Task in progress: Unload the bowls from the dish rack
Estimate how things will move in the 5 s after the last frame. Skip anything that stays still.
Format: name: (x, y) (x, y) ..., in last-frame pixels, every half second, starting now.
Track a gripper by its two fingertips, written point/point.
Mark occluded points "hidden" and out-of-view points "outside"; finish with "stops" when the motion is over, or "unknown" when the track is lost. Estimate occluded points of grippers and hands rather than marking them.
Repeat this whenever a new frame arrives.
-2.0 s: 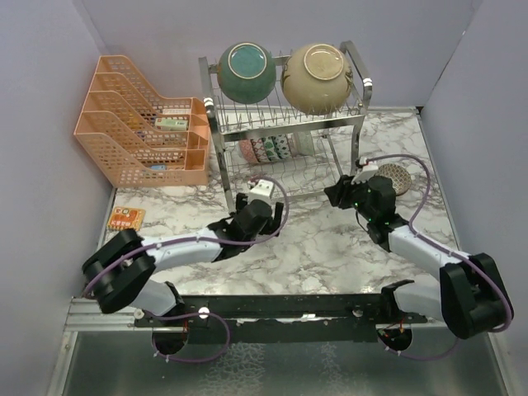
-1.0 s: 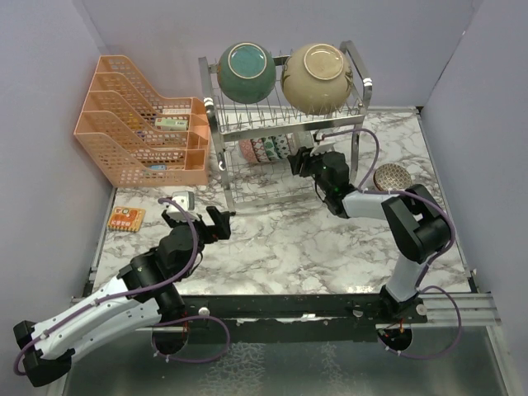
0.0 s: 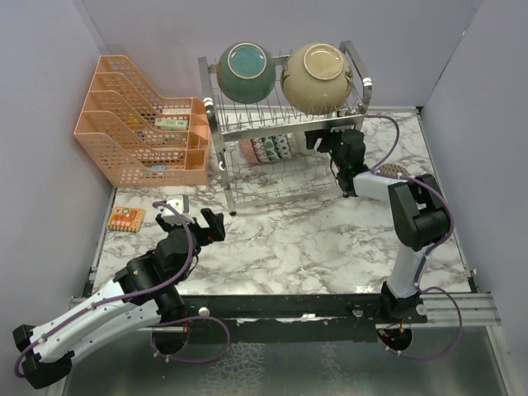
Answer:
pale green patterned bowl: (304, 143) (304, 143) (303, 143) (302, 142) (301, 142) (301, 143) (303, 146) (306, 153) (308, 160) (311, 167) (324, 171)
robot's right gripper: (308, 130)/(325, 129) (303, 128)/(316, 127) (303, 133)/(308, 132) (303, 136)/(306, 136) (303, 136)/(304, 136) (298, 139)/(299, 139) (298, 142)/(298, 141) (300, 148)/(300, 148) (297, 160)/(297, 159) (300, 173)/(300, 173) (315, 176)/(315, 176)

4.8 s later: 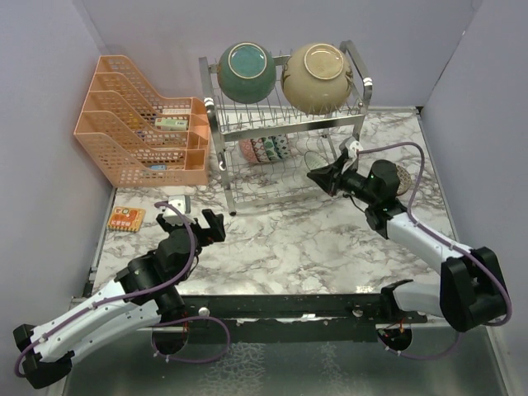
pale green patterned bowl: (314, 168) (337, 173) (361, 178) (382, 181) (393, 174) stops
robot's right gripper: (309, 172)/(310, 172) (323, 182)/(323, 182) (344, 188)/(344, 188) (363, 184)/(363, 184) (375, 167)/(375, 167) (382, 157)/(382, 157) (382, 163)/(382, 163) (379, 169)/(380, 169) (378, 170)/(380, 170) (377, 168)/(383, 168) (366, 174)/(375, 175)

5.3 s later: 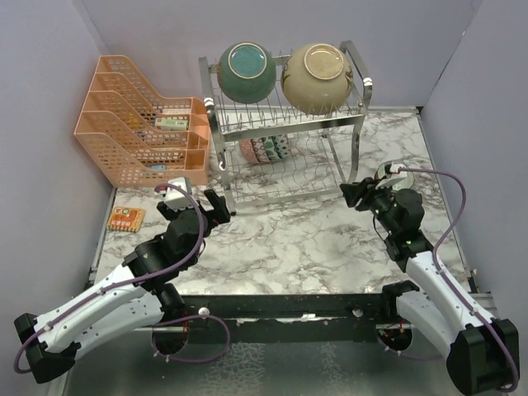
robot's left gripper: (193, 204)/(222, 196) (156, 181)/(181, 164) (190, 154)/(209, 143) (212, 144)/(224, 136) (224, 144)/(236, 136) (227, 146)/(239, 137) (234, 148)/(247, 138) (237, 147)/(251, 137) stops
robot's right gripper: (343, 183)/(352, 182) (342, 187)/(350, 185) (333, 200)/(341, 197) (330, 203)/(338, 199) (331, 205)/(340, 202) stops

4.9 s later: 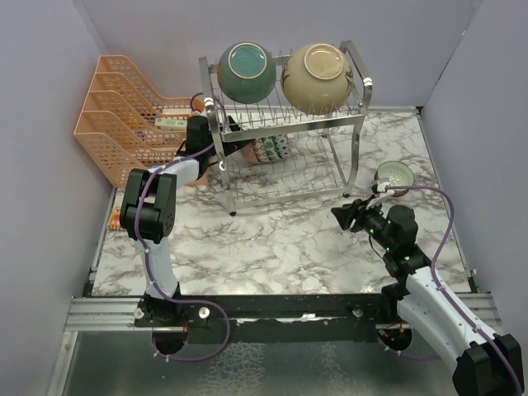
pink bowl with floral interior: (249, 149) (249, 149) (248, 149) (248, 148) (246, 148) (242, 148) (234, 148) (212, 146) (203, 151) (201, 173) (212, 203)
robot's left gripper: (240, 146)/(254, 137) (240, 145)/(254, 138) (240, 145)/(253, 138) (239, 144)/(253, 138) (237, 143)/(251, 137) (232, 141)/(247, 135) (223, 145)/(238, 140) (206, 148)/(220, 140) (191, 154)/(205, 145) (186, 175)/(202, 168) (199, 205)/(213, 201)

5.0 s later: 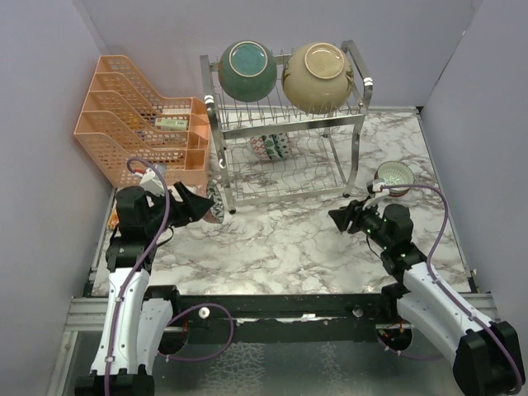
pink bowl with floral interior: (211, 203) (226, 205) (245, 210) (259, 212) (263, 213) (273, 208) (287, 200) (314, 190) (350, 178) (386, 166) (402, 162)
robot's left gripper: (198, 204)/(212, 200) (214, 210)/(224, 208) (230, 208)/(237, 206) (246, 211)/(253, 210) (250, 212)/(257, 211) (251, 212)/(258, 211) (246, 209)/(259, 207) (241, 203)/(257, 202) (242, 204)/(258, 203) (243, 208)/(258, 207) (243, 208)/(258, 207)
robot's right gripper: (331, 210)/(339, 208) (326, 212)/(334, 210) (301, 206)/(310, 200) (273, 205)/(280, 197) (271, 205)/(273, 203) (272, 205)/(272, 205) (285, 200)/(285, 200) (338, 191)/(338, 191) (376, 199)/(376, 199) (413, 180)/(413, 180) (413, 175)/(413, 175)

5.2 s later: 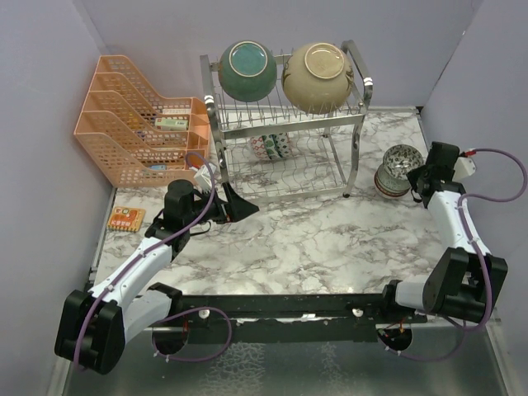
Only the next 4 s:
pink bowl with floral interior: (403, 163) (396, 171) stops
robot's left gripper: (243, 208)/(258, 207) (243, 209)/(258, 207) (242, 210)/(258, 209) (242, 212)/(258, 211) (215, 194)/(232, 189) (203, 193)/(218, 180) (200, 168)/(216, 154) (211, 142)/(228, 131) (221, 140)/(237, 130)
robot's right gripper: (414, 177)/(414, 177) (407, 186)/(407, 186) (406, 180)/(408, 186) (409, 172)/(415, 182) (398, 175)/(402, 181) (359, 185)/(373, 195) (337, 219)/(352, 223) (335, 225)/(349, 228) (335, 226)/(349, 228)

